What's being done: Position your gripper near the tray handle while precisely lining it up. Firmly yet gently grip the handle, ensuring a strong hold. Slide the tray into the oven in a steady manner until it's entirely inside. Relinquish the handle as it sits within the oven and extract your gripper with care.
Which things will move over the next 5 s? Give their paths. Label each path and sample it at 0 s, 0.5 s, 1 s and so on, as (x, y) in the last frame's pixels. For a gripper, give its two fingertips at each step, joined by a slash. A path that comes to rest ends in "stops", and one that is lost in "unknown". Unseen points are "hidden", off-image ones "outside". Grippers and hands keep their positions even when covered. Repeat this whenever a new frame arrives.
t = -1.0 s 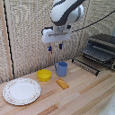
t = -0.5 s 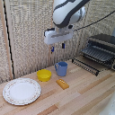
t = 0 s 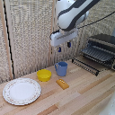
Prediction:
gray metal oven tray: (100, 53) (100, 53) (100, 53) (100, 53) (100, 53) (100, 53) (100, 53) (100, 53) (100, 52) (102, 52) (103, 51)
gripper: (69, 46)/(60, 50) (75, 44)/(67, 49) (79, 41)/(72, 47) (83, 40)/(76, 47) (87, 42)/(81, 50) (87, 46)/(82, 54) (89, 48)/(84, 56) (91, 49)/(86, 57) (93, 51)/(89, 56) (92, 54)/(91, 56) (91, 54)/(91, 54)

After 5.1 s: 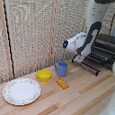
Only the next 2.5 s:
gray metal oven tray: (103, 51) (103, 51) (104, 51) (105, 50) (107, 49) (109, 48)
gripper: (92, 54)/(91, 54) (91, 54)/(91, 54) (93, 54)/(92, 54) (93, 54)/(93, 54) (95, 54)/(95, 54) (99, 52)/(99, 53)

